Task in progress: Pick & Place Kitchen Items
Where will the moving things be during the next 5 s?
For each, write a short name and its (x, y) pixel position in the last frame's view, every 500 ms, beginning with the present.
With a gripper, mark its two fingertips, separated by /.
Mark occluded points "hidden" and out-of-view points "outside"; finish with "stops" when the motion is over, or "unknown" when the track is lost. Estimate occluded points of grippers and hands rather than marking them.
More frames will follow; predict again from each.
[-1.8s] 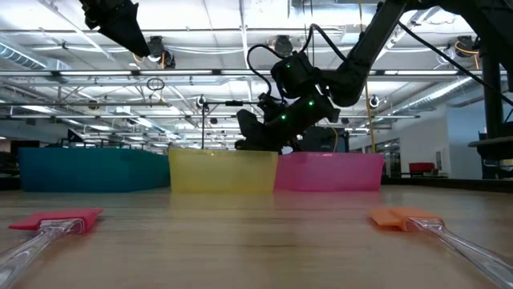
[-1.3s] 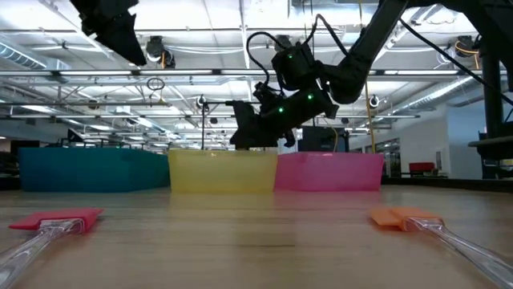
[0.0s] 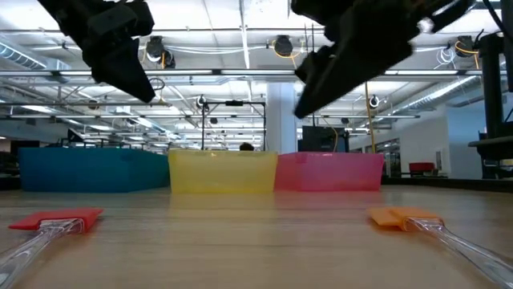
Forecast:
orange spatula with clear handle: (442, 238) (442, 238) (442, 238) (442, 238) (440, 238) (429, 239) (393, 240) (333, 239) (273, 239) (261, 238) (261, 238)
robot's right gripper: (320, 104)/(303, 116) (397, 117)/(357, 127) (378, 109)/(349, 116) (414, 130)/(368, 140) (445, 202)/(371, 200) (389, 218)/(341, 212) (383, 237)/(356, 229) (359, 224)/(359, 224) (330, 193)/(330, 193) (341, 175)/(322, 172) (346, 213)/(287, 203)

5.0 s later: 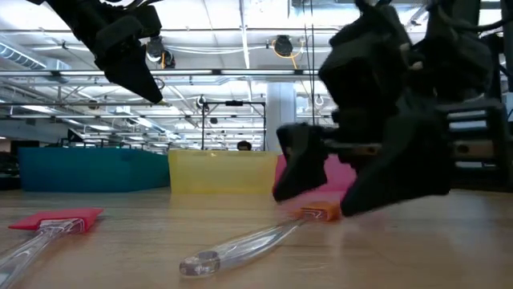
orange spatula with clear handle: (261, 238) (244, 213) (239, 207) (216, 128) (218, 98) (231, 131) (236, 153) hidden hidden hidden hidden
robot's left gripper: (161, 101)/(162, 99) (159, 102)/(160, 99) (160, 102)/(160, 99) (160, 102)/(160, 99) (161, 101)/(162, 99) (164, 99)/(165, 97) (169, 94)/(171, 91) (169, 94)/(171, 91) (169, 95)/(171, 92) (156, 99)/(149, 90) (114, 136)/(88, 132)
robot's right gripper: (346, 213)/(287, 203) (348, 248)/(303, 239) (326, 237)/(319, 236) (272, 146)/(269, 144) (250, 101)/(249, 99) (252, 127)/(253, 127) (241, 153)/(243, 153) (243, 153)/(246, 153) (234, 141)/(240, 141) (220, 104)/(227, 106) (212, 89)/(218, 92)

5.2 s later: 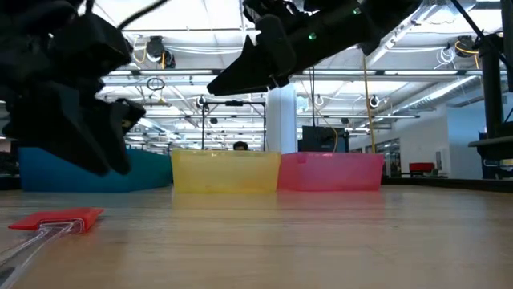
red spatula with clear handle: (44, 238) (49, 237) (54, 236) (64, 236) (98, 245) (140, 234) (192, 193) (194, 222) (196, 222) stops
robot's left gripper: (126, 164)/(103, 164) (115, 152)/(81, 143) (118, 176)/(34, 163) (103, 204)/(18, 205) (114, 206)/(37, 207) (110, 207)/(37, 212) (104, 207)/(85, 208) (102, 201)/(96, 201) (149, 146)/(98, 136) (165, 178)/(107, 179) (149, 227)/(96, 242)
robot's right gripper: (214, 92)/(219, 94) (218, 99)/(222, 100) (221, 105)/(225, 106) (220, 104)/(224, 105) (220, 104)/(224, 105) (220, 104)/(224, 105) (220, 104)/(224, 105) (209, 83)/(214, 85) (213, 88)/(220, 88) (221, 103)/(226, 102) (221, 104)/(227, 103)

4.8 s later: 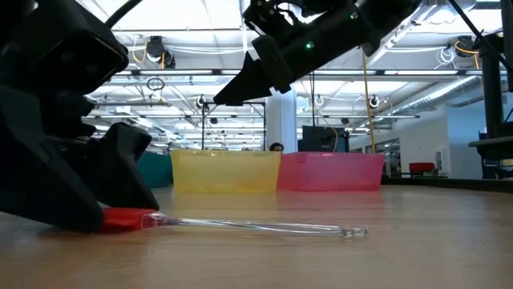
red spatula with clear handle: (197, 222) (202, 218) (191, 215) (180, 219) (170, 222) (195, 218) (223, 214) (237, 199) (238, 196) (236, 195) (232, 193)
robot's left gripper: (147, 214)/(88, 222) (124, 250)/(88, 264) (115, 244)/(104, 247) (103, 239)/(82, 242) (90, 250)/(30, 262) (83, 264)/(45, 277) (134, 241)/(120, 249) (184, 218)/(178, 223) (187, 216)/(180, 221) (192, 206)/(186, 212) (196, 204)/(184, 214)
robot's right gripper: (221, 103)/(226, 102) (223, 107)/(228, 106) (250, 71)/(253, 72) (258, 76)/(261, 79) (290, 80)/(279, 91) (302, 125)/(282, 136) (348, 184)/(313, 205) (335, 218)/(315, 224) (309, 212)/(301, 219) (307, 216)/(306, 217) (299, 214)/(298, 214)

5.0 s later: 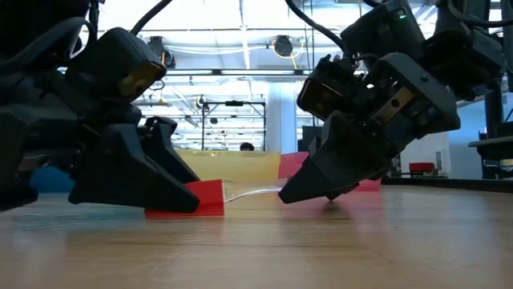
red spatula with clear handle: (232, 193) (243, 160) (239, 62) (218, 148) hidden hidden hidden hidden hidden hidden hidden
robot's left gripper: (196, 204)/(184, 214) (209, 118)/(192, 140) (190, 36)/(187, 47) (171, 40)/(177, 42) (165, 60)/(172, 62) (162, 62)/(167, 63) (131, 38)/(128, 25) (126, 27)/(104, 10) (136, 42)/(118, 29) (137, 54)/(123, 43) (127, 60)/(110, 53)
robot's right gripper: (299, 214)/(298, 214) (281, 168)/(281, 168) (257, 72)/(257, 72) (237, 138)/(237, 138) (242, 156)/(244, 156) (235, 142)/(240, 141) (263, 61)/(264, 62) (335, 38)/(335, 38) (367, 52)/(367, 52) (385, 59)/(385, 59) (392, 73)/(392, 73)

